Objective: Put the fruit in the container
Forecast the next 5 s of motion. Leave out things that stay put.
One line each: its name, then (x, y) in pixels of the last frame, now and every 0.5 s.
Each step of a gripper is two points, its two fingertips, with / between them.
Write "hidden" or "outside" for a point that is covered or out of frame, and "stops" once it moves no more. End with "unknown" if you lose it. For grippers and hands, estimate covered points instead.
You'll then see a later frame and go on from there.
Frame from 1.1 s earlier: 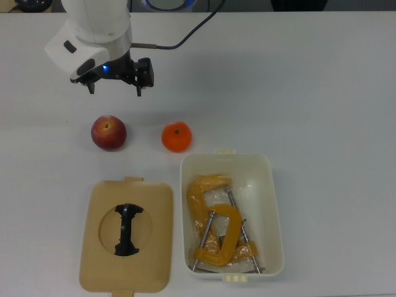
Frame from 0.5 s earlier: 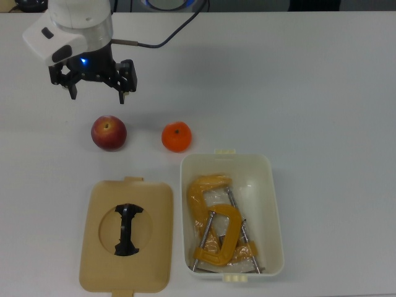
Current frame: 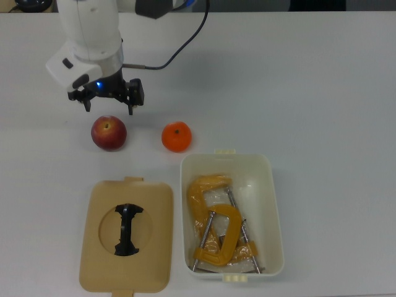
red apple: (109, 133) (106, 133) (102, 133) (100, 143) (159, 157) (205, 176) (203, 191) stops
orange tangerine: (177, 137) (177, 137) (177, 137) (177, 137) (177, 137) (177, 137) (177, 137) (177, 137) (177, 137) (174, 137) (168, 133)
gripper: (90, 109)/(130, 112) (82, 123)/(119, 126) (86, 127)/(119, 130) (83, 136)/(118, 140) (154, 152)/(193, 152) (183, 159)/(228, 158) (164, 116)/(204, 115) (153, 118)/(191, 117) (157, 130)/(192, 128) (161, 138)/(189, 136) (151, 134)/(182, 133)

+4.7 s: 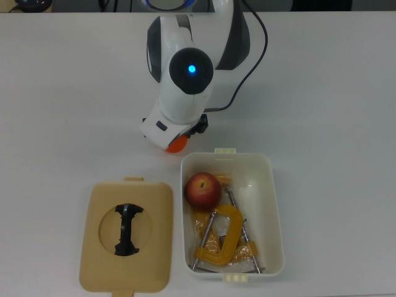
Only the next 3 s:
orange tangerine: (173, 137) (165, 130) (197, 163) (232, 184) (249, 192) stops
gripper: (158, 138)/(187, 136) (148, 129)/(182, 129) (165, 151)/(203, 151) (180, 158)/(225, 159) (143, 105)/(186, 102) (118, 87)/(162, 85) (115, 88)/(158, 86)

